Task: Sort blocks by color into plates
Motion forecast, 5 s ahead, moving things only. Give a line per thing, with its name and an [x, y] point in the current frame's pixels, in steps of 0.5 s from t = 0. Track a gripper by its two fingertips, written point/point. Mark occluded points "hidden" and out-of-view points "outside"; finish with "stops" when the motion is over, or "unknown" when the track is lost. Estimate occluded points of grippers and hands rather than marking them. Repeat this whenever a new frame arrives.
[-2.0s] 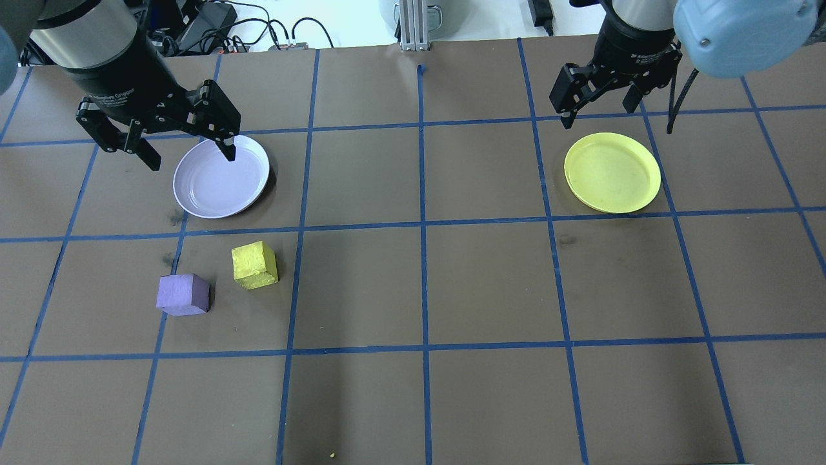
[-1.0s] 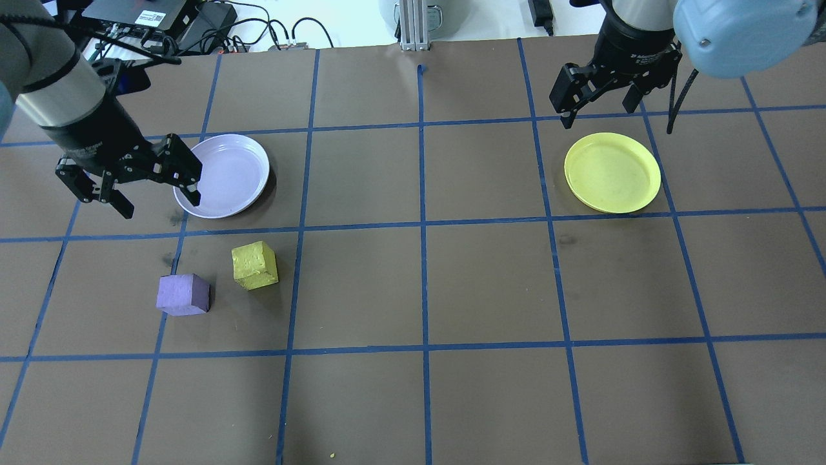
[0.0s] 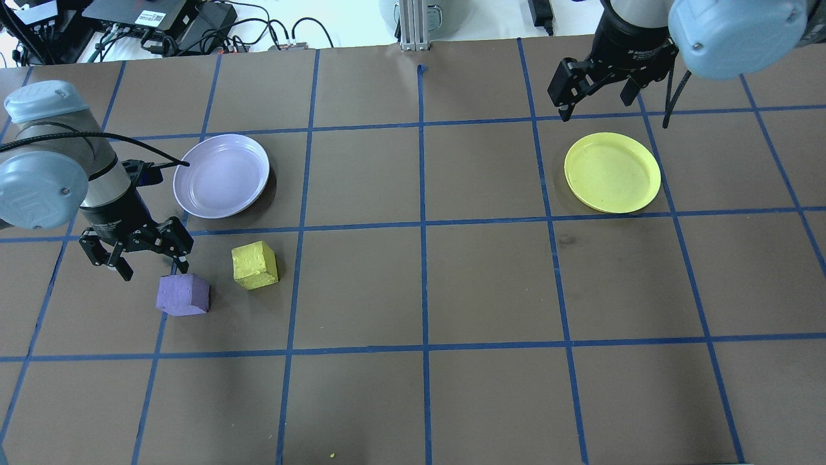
purple block: [183, 294] [183, 294] [183, 294] [183, 294] [183, 294] [179, 298] [171, 293] [145, 215] [158, 159] [177, 157] [183, 160]
robot's left gripper: [130, 276]/[183, 269] [137, 282]/[187, 274] [148, 286]/[196, 278] [147, 293]/[196, 285] [153, 301]/[198, 293] [173, 300]/[177, 299] [170, 301]/[170, 301] [131, 210]/[131, 210] [159, 155]/[159, 155] [174, 158]/[174, 158] [164, 160]/[195, 159]

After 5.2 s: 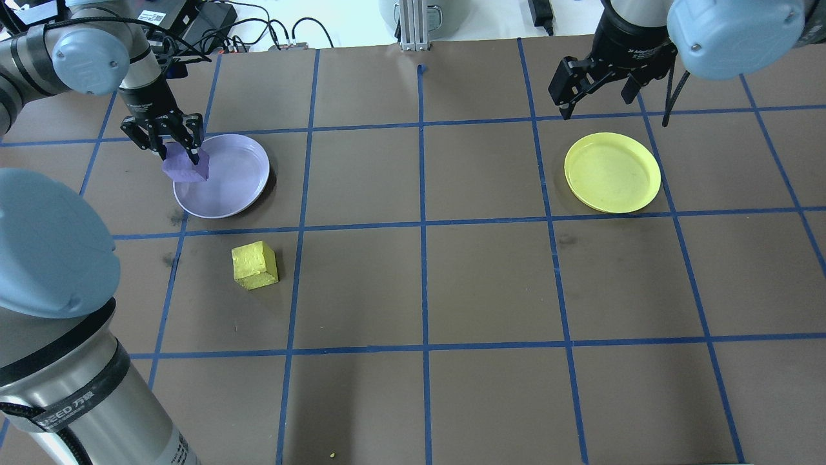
yellow block: [254, 265] [254, 265] [254, 265] [254, 265] [254, 265] [253, 266] [262, 266] [321, 255] [412, 239] [461, 244] [468, 245]
robot's left gripper: [161, 160]/[201, 158] [169, 157]/[212, 155] [183, 150]/[231, 144] [218, 214]/[266, 196] [228, 250]/[274, 233] [258, 262]/[259, 262] [249, 267]/[249, 267] [315, 249]/[315, 249] [412, 236]/[412, 236] [442, 249]/[483, 238] [447, 248]/[494, 234]
robot's right gripper: [566, 114]/[624, 100] [567, 115]/[625, 100] [567, 115]/[625, 100] [567, 115]/[625, 100] [567, 117]/[625, 103] [565, 121]/[622, 107] [565, 122]/[623, 108] [566, 126]/[624, 112] [568, 125]/[626, 111] [605, 120]/[661, 105] [615, 119]/[671, 105]

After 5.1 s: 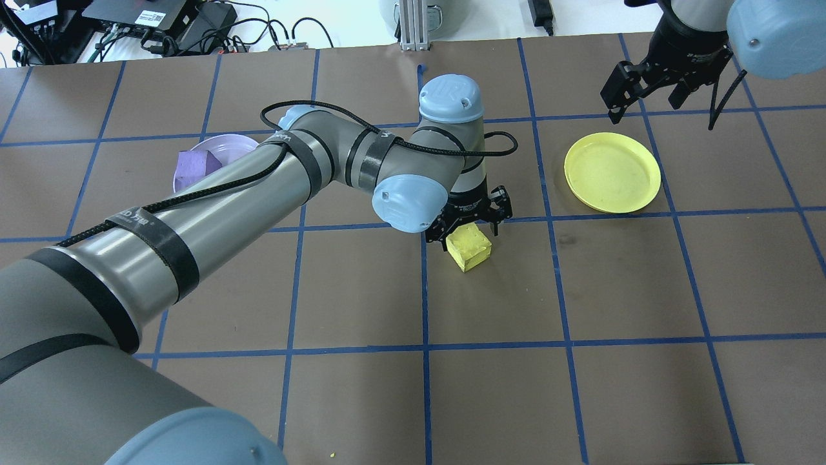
yellow block: [469, 245] [469, 245] [469, 245] [469, 245] [469, 245] [469, 245] [469, 245] [469, 248] [470, 240] [503, 192] [565, 149]
robot's left gripper: [447, 248]/[494, 234] [388, 186]/[440, 172] [180, 126]/[244, 123] [133, 106]/[209, 98] [124, 92]/[205, 90] [97, 56]/[182, 59] [114, 56]/[196, 58] [139, 107]/[214, 109] [147, 121]/[220, 123] [170, 128]/[240, 126] [187, 132]/[255, 128]
robot's right gripper: [615, 119]/[671, 106] [615, 123]/[672, 109] [565, 138]/[616, 115] [493, 185]/[534, 158] [459, 220]/[496, 193] [456, 252]/[491, 226] [448, 262]/[483, 238] [458, 254]/[466, 249] [464, 247]/[464, 247] [488, 196]/[488, 196] [566, 143]/[566, 143]

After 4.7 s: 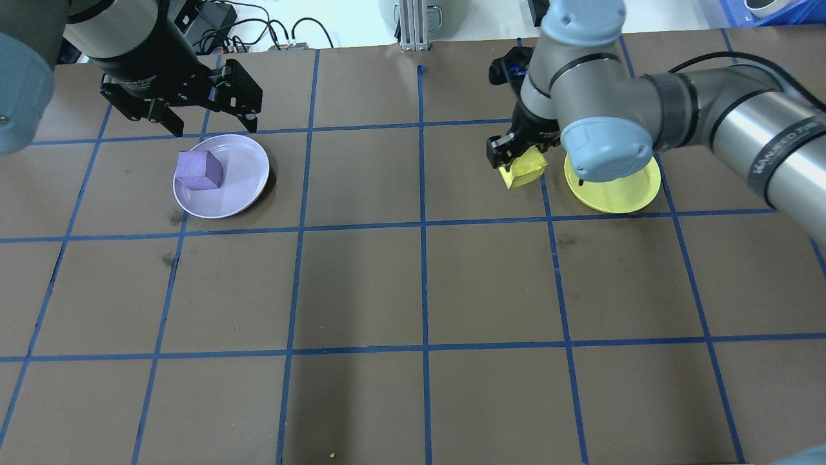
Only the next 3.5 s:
yellow block: [523, 165] [591, 140] [610, 148] [607, 158] stops
robot's left gripper: [183, 130]/[252, 127] [190, 137]/[257, 132] [190, 140]/[257, 135] [192, 141]/[259, 137] [192, 142]/[259, 138] [192, 143]/[259, 139] [195, 151]/[261, 148] [196, 152]/[262, 149]
robot's right gripper: [517, 166]/[517, 166] [584, 140]/[584, 140] [602, 149]/[611, 147] [589, 161]/[634, 151] [597, 135]/[646, 125] [603, 119]/[663, 117] [590, 135]/[659, 134] [591, 145]/[661, 146]

